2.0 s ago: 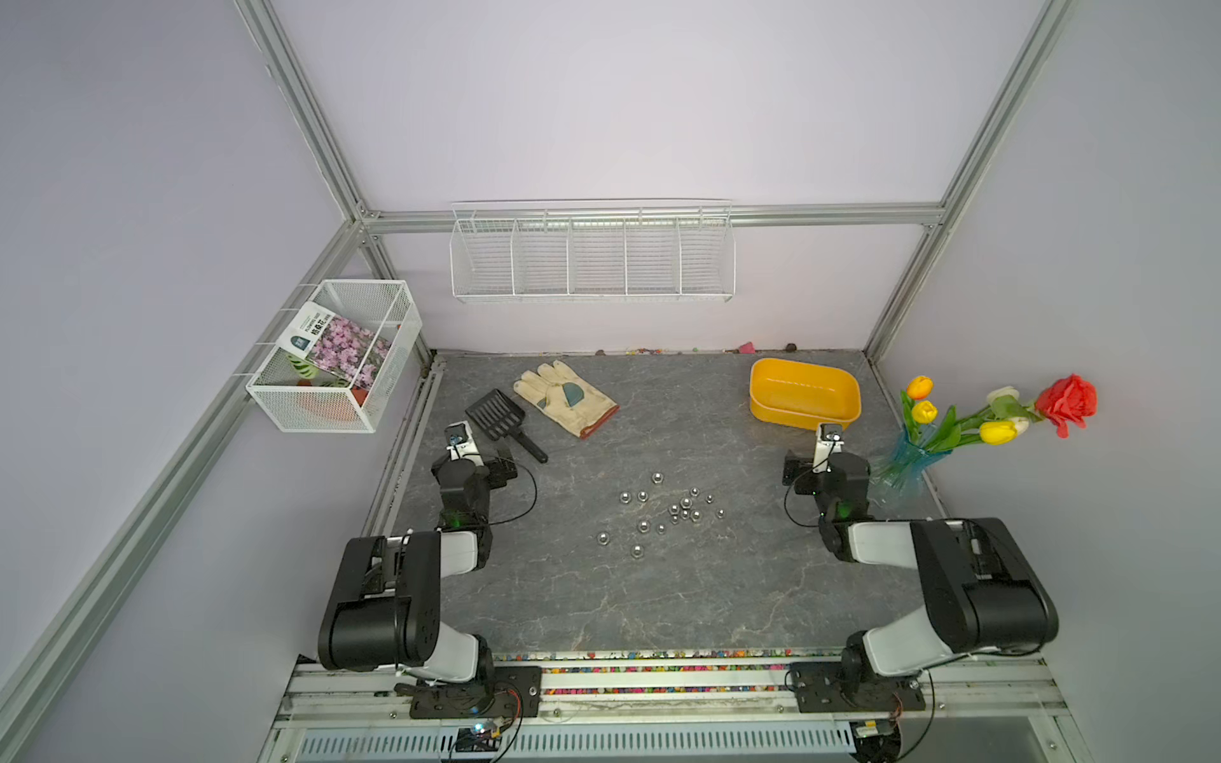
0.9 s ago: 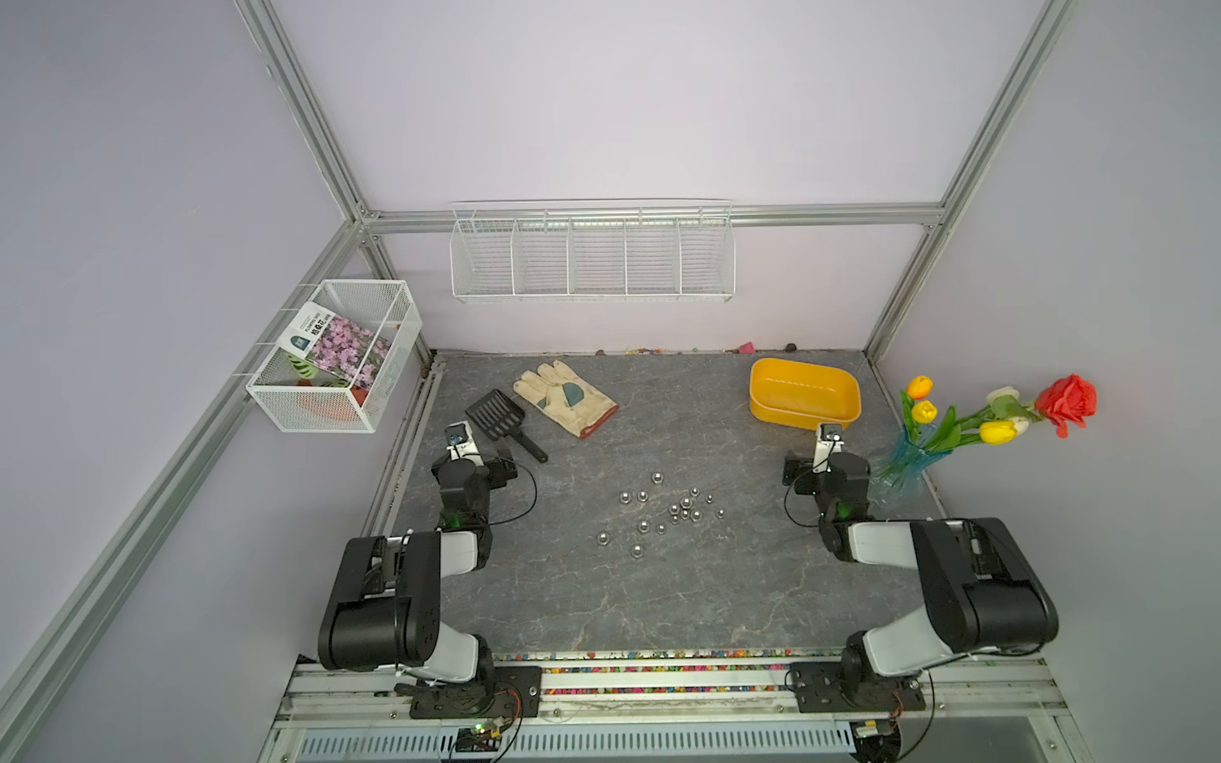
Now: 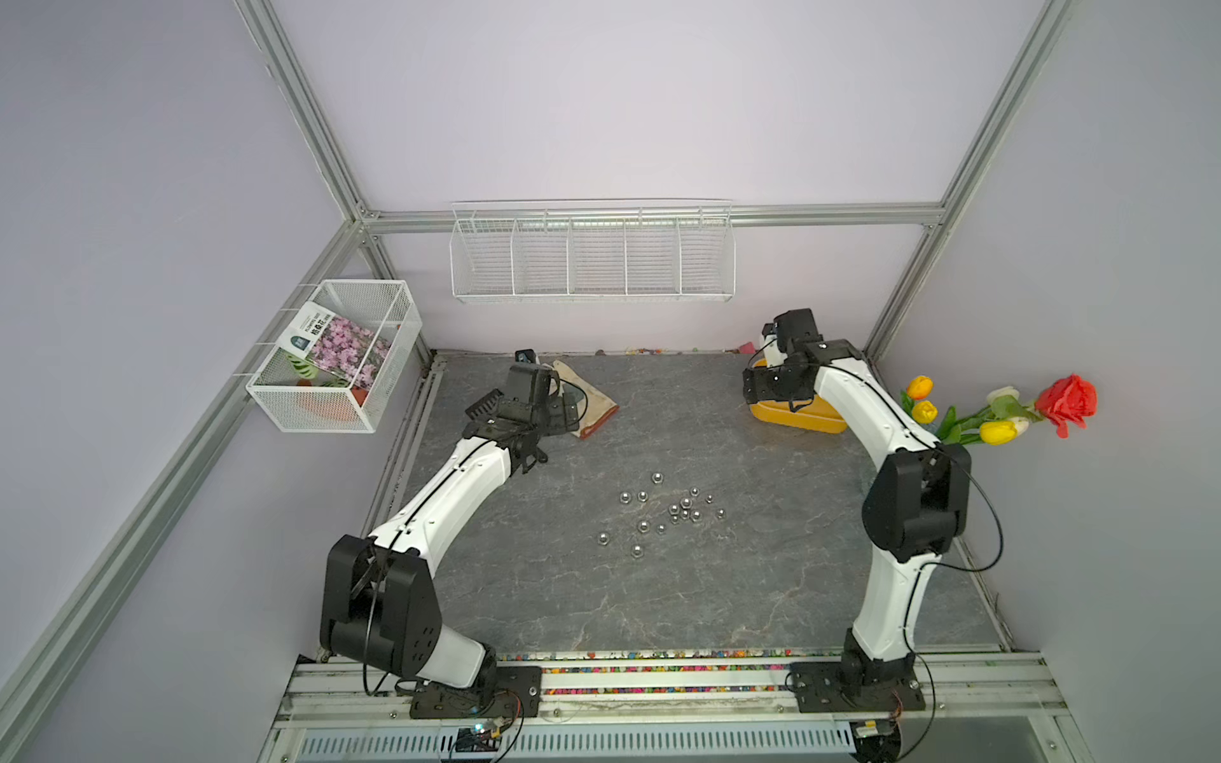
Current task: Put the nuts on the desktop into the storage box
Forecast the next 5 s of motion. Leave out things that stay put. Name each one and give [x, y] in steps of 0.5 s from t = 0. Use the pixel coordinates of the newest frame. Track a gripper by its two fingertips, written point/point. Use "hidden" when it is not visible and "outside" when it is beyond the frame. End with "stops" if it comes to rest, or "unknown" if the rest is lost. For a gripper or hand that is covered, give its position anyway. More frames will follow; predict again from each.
yellow storage box: [805, 393] [805, 393] [805, 393] [805, 391] [784, 402] [717, 414] [700, 418] [696, 420] [702, 423] stops
robot's left gripper: [520, 412]/[568, 406] [515, 418]/[564, 412] [508, 425]/[557, 418] [508, 431]/[556, 424] [504, 435]/[552, 426] [502, 456]/[551, 443] [518, 474]/[567, 463] [540, 474]/[588, 469] [580, 463]/[625, 474] [601, 464]/[645, 482] [616, 471]/[655, 497]
robot's right gripper: [745, 393]/[782, 391] [738, 397]/[772, 397] [734, 389]/[760, 388] [745, 391]/[751, 391] [729, 402]/[733, 402] [662, 416]/[666, 416] [643, 425]/[647, 425] [627, 427]/[645, 425] [677, 416]/[701, 414] [749, 401]/[773, 402] [746, 401]/[763, 402]

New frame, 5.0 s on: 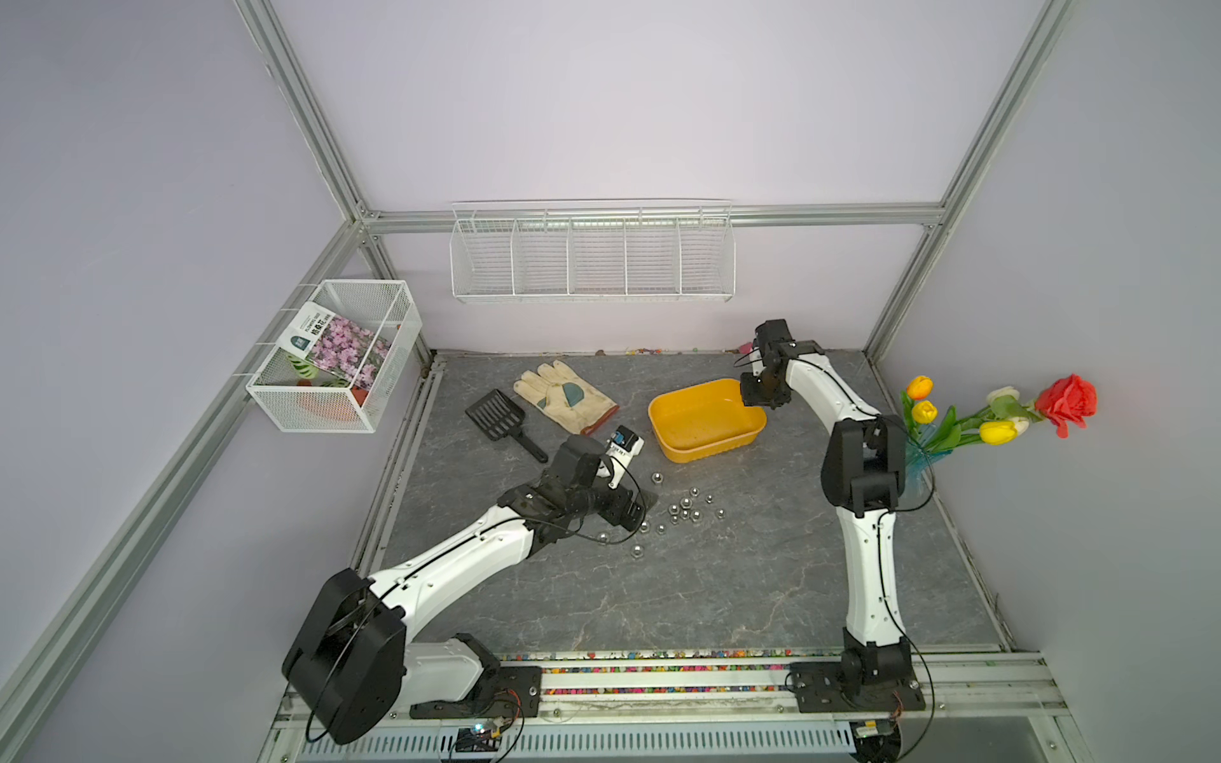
yellow storage box: [708, 420] [696, 410] [668, 422] [669, 415] stops
robot's left gripper: [617, 472]/[656, 499] [618, 477]/[655, 503] [613, 472]/[651, 499] [613, 472]/[651, 498] [613, 472]/[651, 499] [612, 472]/[651, 499] [598, 495]/[639, 512] [593, 515]/[636, 530] [596, 519]/[639, 534] stops
robot's right gripper: [745, 401]/[761, 401] [743, 407]/[745, 407] [716, 413]/[719, 413] [719, 412]/[722, 412] [713, 404]/[724, 406] [709, 404]/[731, 405] [667, 438]/[687, 431] [647, 476]/[665, 469] stops

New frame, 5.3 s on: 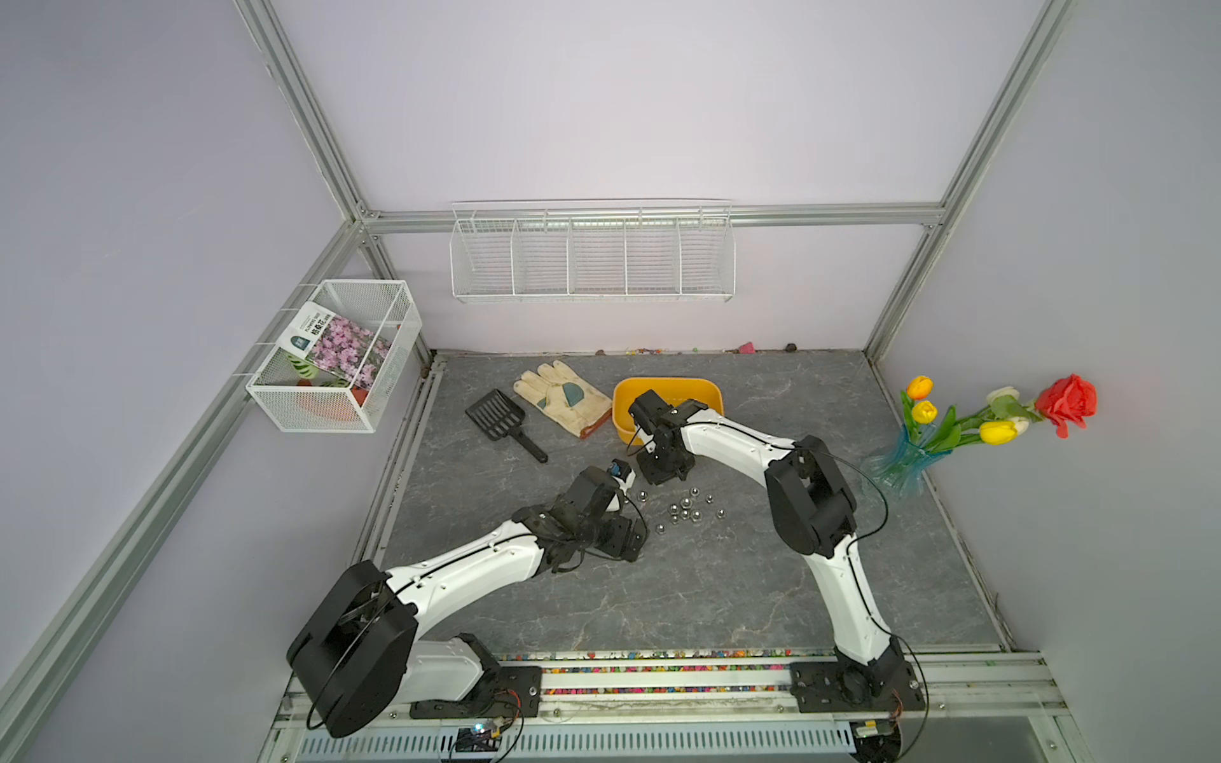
robot's left gripper: [605, 516]/[647, 535] [607, 498]/[649, 520] [624, 475]/[664, 499] [642, 454]/[681, 480] [645, 452]/[683, 478] [645, 452]/[683, 478] [636, 441]/[677, 468] [602, 466]/[647, 486] [571, 506]/[618, 517] [565, 518]/[613, 521] [565, 530]/[612, 532]
robot's right gripper: [655, 478]/[664, 474] [653, 437]/[663, 433] [675, 394]/[685, 392] [686, 413]/[695, 411] [682, 419]/[692, 417] [677, 421]/[695, 417] [673, 408]/[692, 403] [648, 416]/[668, 407] [621, 477]/[639, 464] [615, 497]/[632, 484] [617, 504]/[632, 493]

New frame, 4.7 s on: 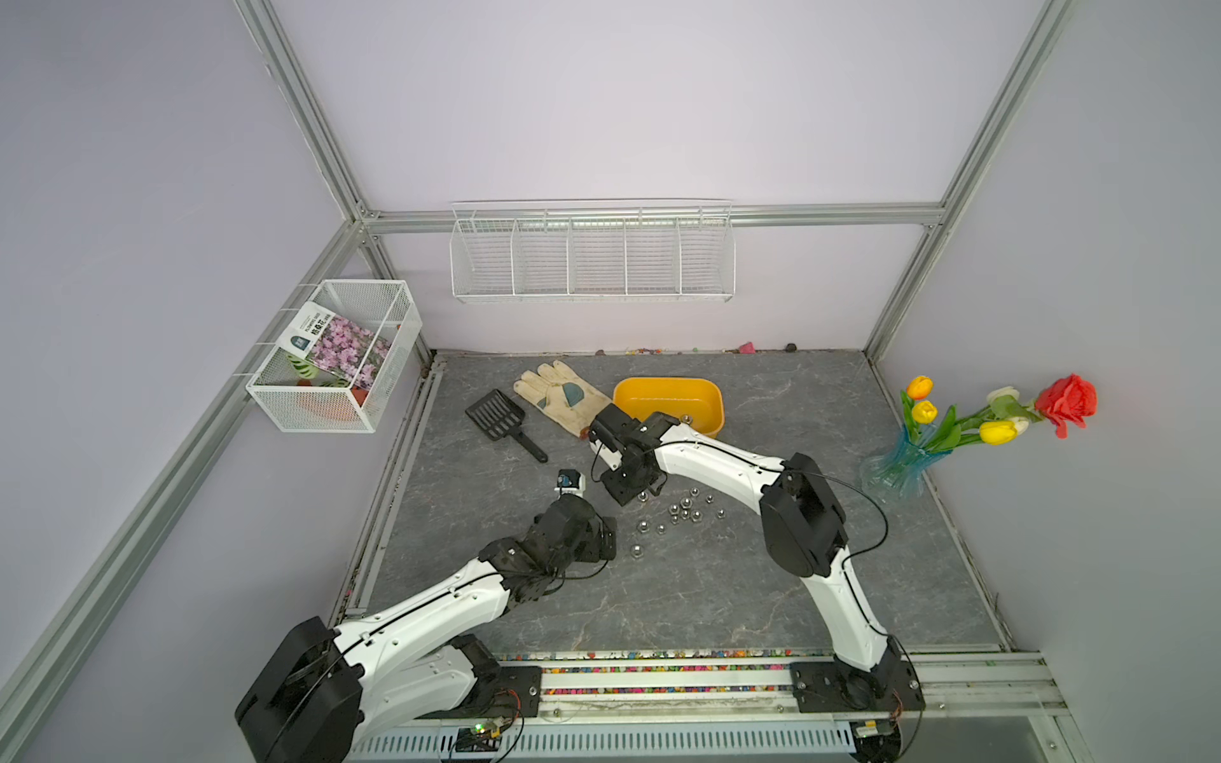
robot's left gripper: [566, 523]/[614, 525] [565, 530]/[612, 531] [565, 530]/[613, 532] [569, 524]/[616, 527] [592, 497]/[638, 509] [619, 463]/[664, 479] [627, 459]/[671, 476] [631, 462]/[673, 479] [633, 460]/[675, 480] [630, 451]/[673, 472] [637, 479]/[679, 504]
robot's right gripper: [615, 497]/[632, 485] [618, 505]/[632, 495] [621, 502]/[630, 496] [627, 495]/[637, 488] [643, 436]/[654, 431] [668, 410]/[679, 406] [679, 423]/[689, 421] [675, 422]/[686, 419] [672, 423]/[688, 419] [675, 404]/[694, 400] [704, 468]/[724, 462]

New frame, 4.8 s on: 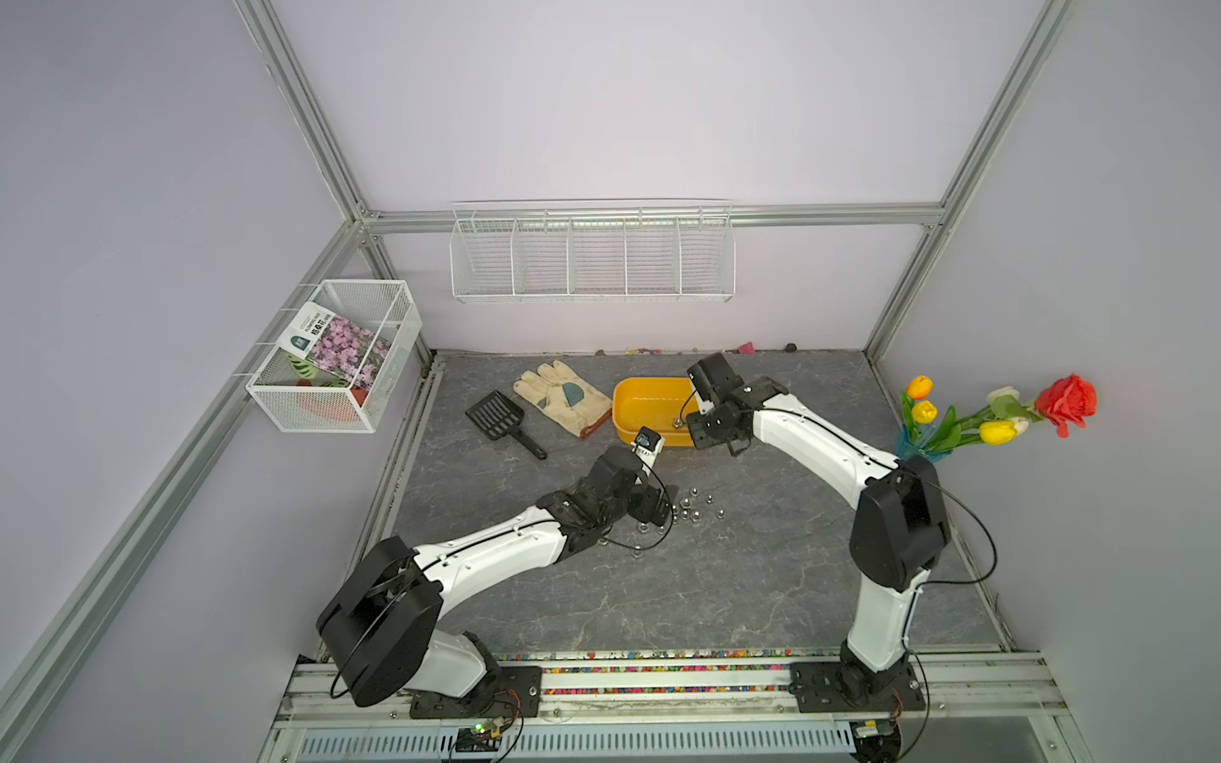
robot's left gripper: [634, 466]/[677, 490] [651, 498]/[691, 527] [651, 503]/[691, 531] [651, 504]/[691, 532] [651, 506]/[690, 534] [649, 505]/[689, 533] [642, 484]/[683, 511] [638, 446]/[679, 468] [631, 445]/[672, 465] stops
robot's right gripper: [696, 435]/[716, 430] [710, 500]/[730, 495] [714, 516]/[732, 512] [713, 516]/[726, 514] [712, 513]/[723, 511] [715, 510]/[724, 508] [701, 449]/[711, 447] [689, 411]/[697, 409] [684, 421]/[692, 420] [679, 421]/[695, 418] [679, 411]/[696, 407]

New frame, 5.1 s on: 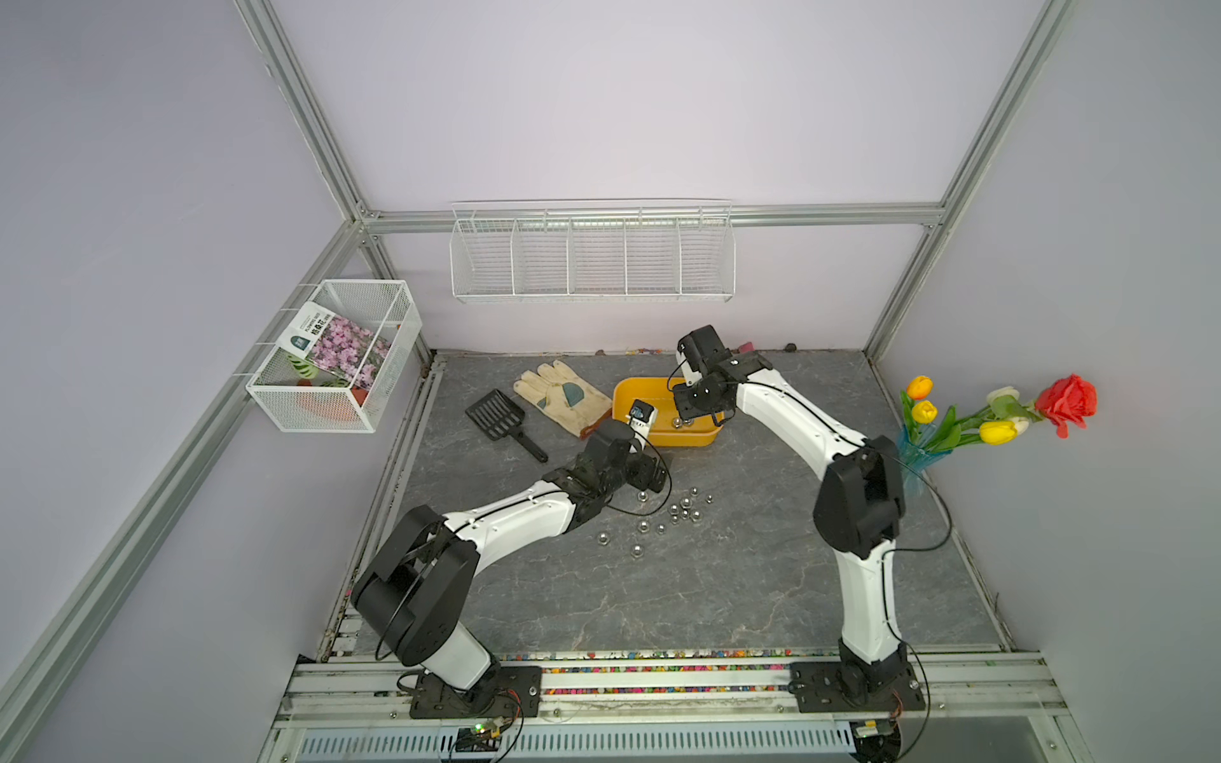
small silver nut: [708, 498] hidden hidden hidden hidden hidden hidden [729, 528] [729, 528] [729, 528] hidden
robot's left gripper: [630, 437]/[672, 457] [623, 450]/[665, 470] [623, 453]/[664, 473] [621, 455]/[663, 475] [623, 456]/[664, 476] [623, 459]/[664, 479] [625, 460]/[665, 480] [628, 461]/[667, 484] [642, 469]/[680, 495] [657, 484]/[693, 515] [657, 497]/[692, 529]
robot's right gripper: [680, 408]/[698, 404] [700, 483]/[719, 477] [698, 499]/[716, 495] [699, 499]/[713, 496] [702, 499]/[711, 497] [707, 494]/[715, 493] [694, 418]/[701, 417] [686, 424]/[693, 423] [696, 442]/[711, 439] [721, 505]/[740, 500] [723, 531]/[741, 528]

